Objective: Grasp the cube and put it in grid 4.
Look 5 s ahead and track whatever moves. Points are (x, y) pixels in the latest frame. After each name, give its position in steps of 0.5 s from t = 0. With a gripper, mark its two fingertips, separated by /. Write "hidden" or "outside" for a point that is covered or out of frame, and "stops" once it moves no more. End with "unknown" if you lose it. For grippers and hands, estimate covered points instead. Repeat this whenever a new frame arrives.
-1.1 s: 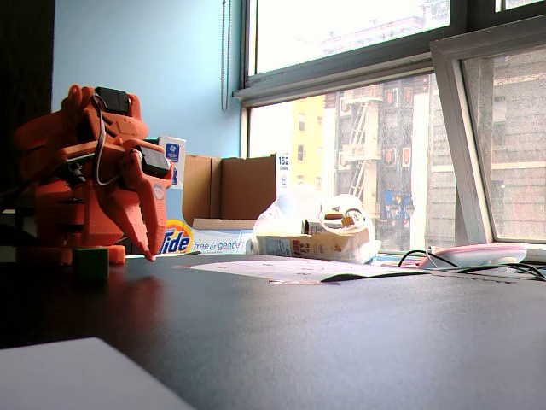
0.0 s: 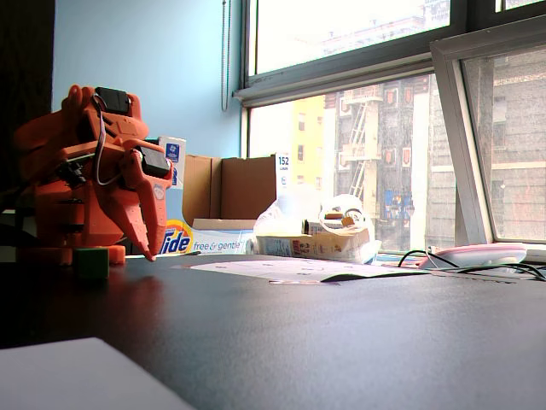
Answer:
green cube: (90, 264) (90, 264) (90, 264) (90, 264) (90, 264) (90, 264) (90, 264) (90, 264) (98, 252) (145, 226) (227, 201)
orange robot gripper: (152, 261)/(155, 256) (146, 248)/(157, 239) (140, 235)/(158, 223) (135, 223)/(160, 206) (120, 237)/(140, 229) (105, 251)/(120, 253) (93, 259)/(102, 265) (88, 258)/(90, 262) (95, 248)/(94, 250) (139, 223)/(145, 223) (216, 198)/(234, 197)

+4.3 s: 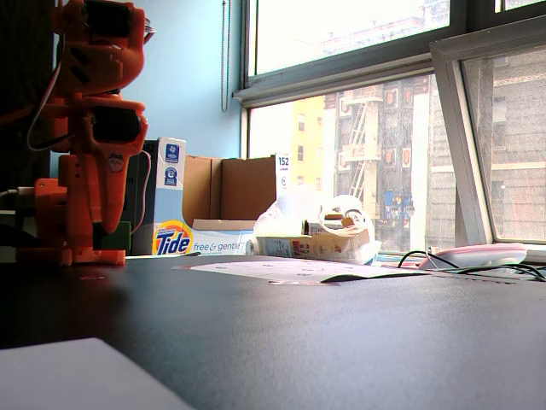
green cube: (112, 236) (194, 211) (277, 186) (325, 200) (336, 236) (338, 254) stops
orange robot gripper: (108, 232)/(109, 233) (185, 208)/(198, 208) (262, 183)/(287, 182) (310, 197)/(338, 197) (323, 232)/(350, 234) (330, 240)/(368, 241) (343, 165)/(389, 152) (270, 68)/(298, 47) (181, 99)/(192, 86) (136, 208)/(140, 202) (125, 260)/(128, 255)

